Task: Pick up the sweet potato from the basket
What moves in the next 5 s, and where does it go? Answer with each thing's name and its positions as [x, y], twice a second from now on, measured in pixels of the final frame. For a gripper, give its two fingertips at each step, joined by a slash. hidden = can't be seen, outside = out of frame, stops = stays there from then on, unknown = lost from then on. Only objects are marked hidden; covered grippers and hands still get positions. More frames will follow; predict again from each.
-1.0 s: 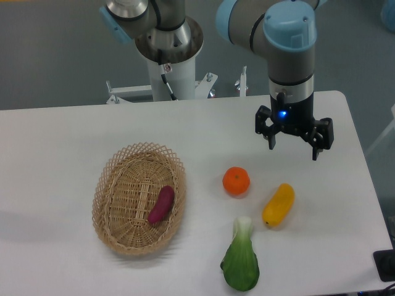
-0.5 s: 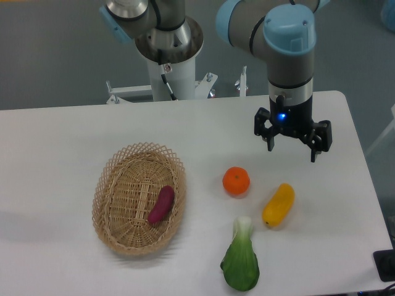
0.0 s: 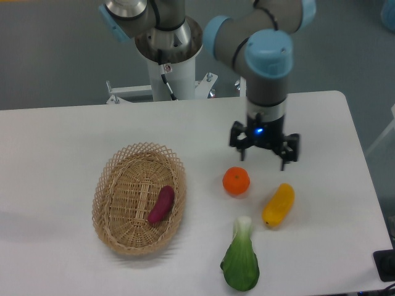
purple sweet potato: [162, 205] [162, 205] [162, 205] [162, 205] [162, 205] [161, 205] [159, 205] [158, 206] [189, 195] [242, 172] [283, 154]
gripper: [285, 166]/[248, 158] [224, 175]/[188, 170] [184, 187]/[152, 177] [174, 197]/[143, 186] [173, 201]/[143, 190] [173, 203]/[144, 192] [171, 202]/[153, 196] [167, 201]/[159, 198] [180, 198]/[171, 195] [247, 172]/[237, 169] [305, 146]/[295, 143]

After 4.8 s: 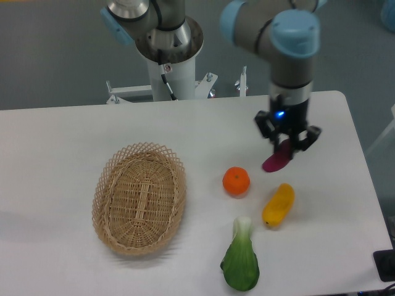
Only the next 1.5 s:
purple sweet potato: [278, 157] [292, 148] [302, 141] [301, 142]
gripper: [292, 154]/[282, 151] [314, 139]/[304, 136] [311, 141]/[302, 137] [311, 142]/[301, 138]

